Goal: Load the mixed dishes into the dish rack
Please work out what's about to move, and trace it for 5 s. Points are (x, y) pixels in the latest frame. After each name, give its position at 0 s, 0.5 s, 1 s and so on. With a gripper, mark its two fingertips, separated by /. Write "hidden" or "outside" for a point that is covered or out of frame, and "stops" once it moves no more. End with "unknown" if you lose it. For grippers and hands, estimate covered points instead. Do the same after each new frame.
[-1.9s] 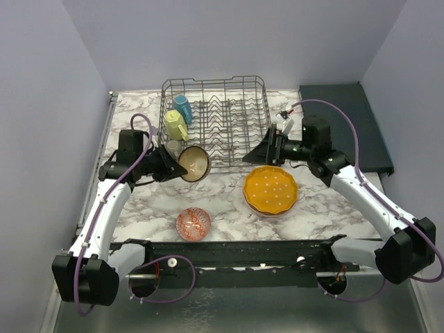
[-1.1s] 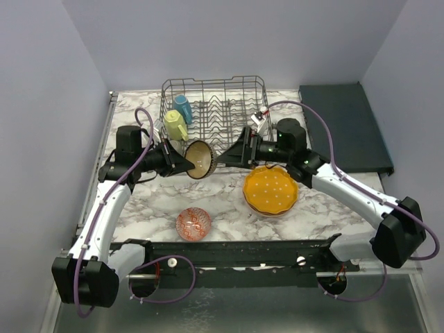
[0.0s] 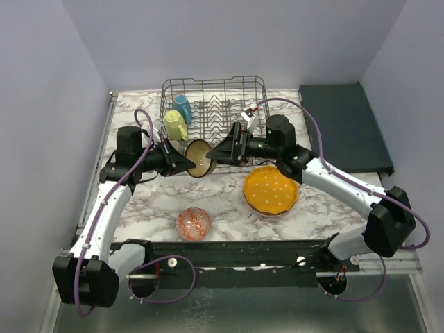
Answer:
dark bowl with tan interior: (200, 158) (200, 158) (201, 158) (204, 158) (212, 153) (231, 131) (241, 116) (245, 108) (248, 103) (253, 100) (253, 107)
robot's left gripper: (194, 164)/(195, 164) (194, 165)/(194, 164) (194, 165)/(194, 165) (192, 166)/(197, 162) (189, 166)/(196, 161) (183, 172)/(192, 168) (183, 179)/(192, 176) (182, 177)/(191, 174) stops
robot's right gripper: (207, 156)/(216, 161) (206, 157)/(214, 162) (207, 156)/(213, 161) (207, 157)/(215, 161) (214, 152)/(226, 154) (225, 123)/(241, 123) (232, 111)/(249, 107) (235, 111)/(250, 103) (236, 107)/(247, 97) (243, 105)/(254, 96) (244, 114)/(255, 105)

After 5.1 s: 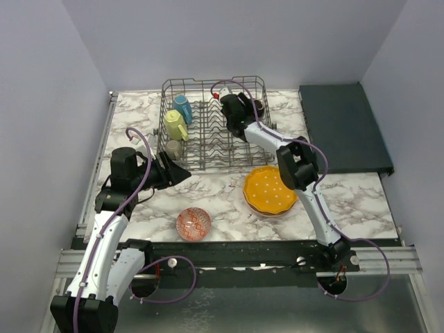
robot's left gripper: (181, 175)/(190, 173) (181, 175)/(190, 173) (181, 175)/(190, 173) (180, 176)/(190, 173) (181, 182)/(192, 176) (197, 203)/(209, 199) (200, 223)/(214, 221) (202, 229)/(217, 229) (201, 232)/(210, 232) (204, 231)/(206, 231) (212, 223)/(213, 223)
robot's right gripper: (244, 115)/(255, 106) (242, 119)/(255, 108) (239, 121)/(255, 109) (239, 118)/(258, 107) (236, 124)/(260, 116) (237, 134)/(261, 127) (243, 144)/(267, 137) (244, 146)/(268, 140) (244, 147)/(269, 141) stops

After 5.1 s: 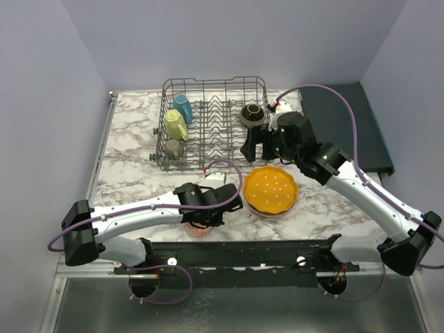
red and blue patterned bowl: (198, 221) (206, 209) (213, 197) (219, 189) (222, 187) (223, 186) (223, 185) (223, 184) (225, 180) (232, 166) (248, 140)
robot's left gripper: (215, 220)/(216, 221) (218, 209)/(219, 210) (220, 202)/(221, 202) (223, 196)/(224, 197) (226, 196)/(227, 197) (227, 195)/(228, 196) (227, 195)/(228, 195) (227, 193)/(228, 195) (225, 188)/(234, 197) (219, 186)/(232, 197) (214, 189)/(229, 199)
robot's right gripper: (242, 149)/(265, 143) (241, 167)/(261, 163) (235, 186)/(249, 184) (228, 184)/(241, 188) (222, 179)/(235, 184) (221, 178)/(233, 184) (221, 179)/(231, 184) (221, 178)/(230, 183) (223, 176)/(233, 179) (230, 162)/(244, 163) (242, 137)/(259, 135)

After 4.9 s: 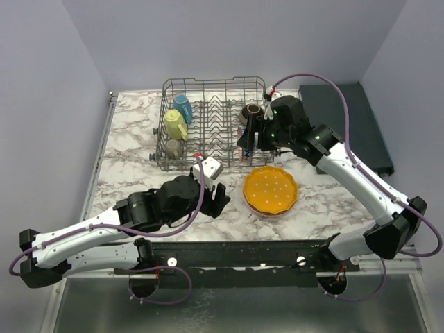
red and blue patterned bowl: (246, 144) (252, 131) (252, 128) (253, 134) (254, 139) (254, 142) stops
robot's left gripper: (215, 187)/(229, 198) (205, 186)/(222, 193) (186, 179)/(203, 181) (184, 182)/(201, 184) (184, 181)/(201, 183) (183, 180)/(199, 182) (183, 180)/(199, 181) (184, 180)/(200, 182) (184, 181)/(203, 184) (187, 182)/(208, 185) (192, 183)/(211, 177)
robot's right gripper: (240, 143)/(256, 142) (244, 129)/(262, 125) (243, 127)/(260, 121) (245, 134)/(259, 127) (246, 139)/(259, 131) (246, 142)/(259, 134) (241, 142)/(259, 132) (237, 141)/(257, 131) (241, 135)/(265, 128) (255, 149)/(281, 145) (264, 172)/(289, 171)

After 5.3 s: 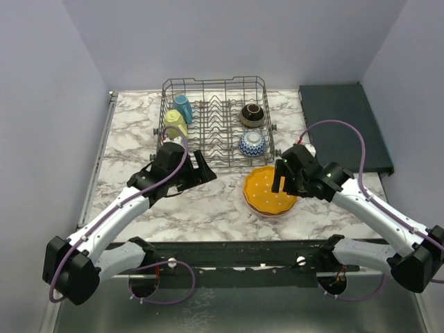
orange dotted plate: (271, 189) (271, 189) (271, 189) (271, 189) (272, 190) (274, 191) (278, 199) (277, 206) stops
pale pink plate: (270, 194) (270, 194) (270, 194) (270, 194) (271, 195) (272, 196) (277, 203) (277, 209) stops
robot's left gripper: (198, 182)/(215, 176) (222, 197)/(239, 193) (235, 192)/(252, 189) (239, 191)/(256, 188) (243, 193)/(256, 190) (245, 196)/(255, 195) (252, 209)/(262, 208) (249, 214)/(258, 214) (239, 211)/(250, 212) (231, 210)/(244, 211) (227, 211)/(241, 211)
robot's right gripper: (274, 188)/(296, 191) (278, 190)/(298, 198) (280, 193)/(300, 202) (279, 196)/(299, 205) (278, 196)/(298, 204) (278, 196)/(298, 204) (282, 183)/(302, 191) (292, 165)/(312, 175) (286, 180)/(305, 190) (285, 182)/(303, 194) (280, 183)/(297, 195)

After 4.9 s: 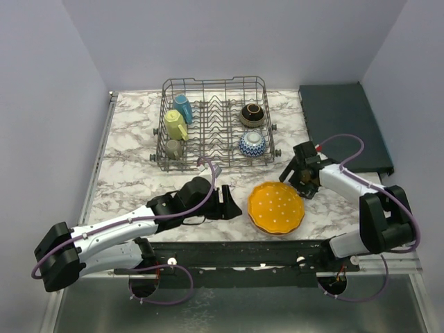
dark bowl with tan interior: (253, 115) (253, 115) (253, 115) (253, 115) (253, 115) (253, 115) (253, 115) (254, 117) (254, 120) (255, 123) (254, 126)
red and blue patterned bowl: (253, 144) (253, 144) (253, 144) (253, 144) (253, 144) (253, 144) (253, 144) (252, 146) (249, 149) (246, 152) (243, 155)
orange dotted plate: (276, 207) (274, 211) (271, 215) stops
pale pink plate: (275, 210) (273, 214) (270, 219) stops
yellow-green mug: (176, 125) (176, 125) (176, 125) (176, 125) (176, 125) (176, 125) (176, 125) (176, 123) (176, 120) (176, 116) (176, 115)
robot's left gripper: (228, 211)/(241, 211) (224, 206)/(238, 207) (214, 195)/(228, 193) (211, 177)/(227, 171) (213, 168)/(228, 153) (216, 168)/(227, 148) (211, 171)/(219, 152) (215, 163)/(217, 158) (214, 161)/(215, 159) (202, 159)/(203, 157) (198, 161)/(199, 160)
robot's right gripper: (282, 183)/(299, 195) (273, 185)/(289, 198) (278, 172)/(297, 184) (281, 154)/(302, 164) (283, 151)/(305, 161) (286, 155)/(309, 164) (288, 158)/(310, 167) (288, 162)/(311, 171) (288, 162)/(311, 171) (288, 163)/(311, 171) (286, 166)/(309, 173)

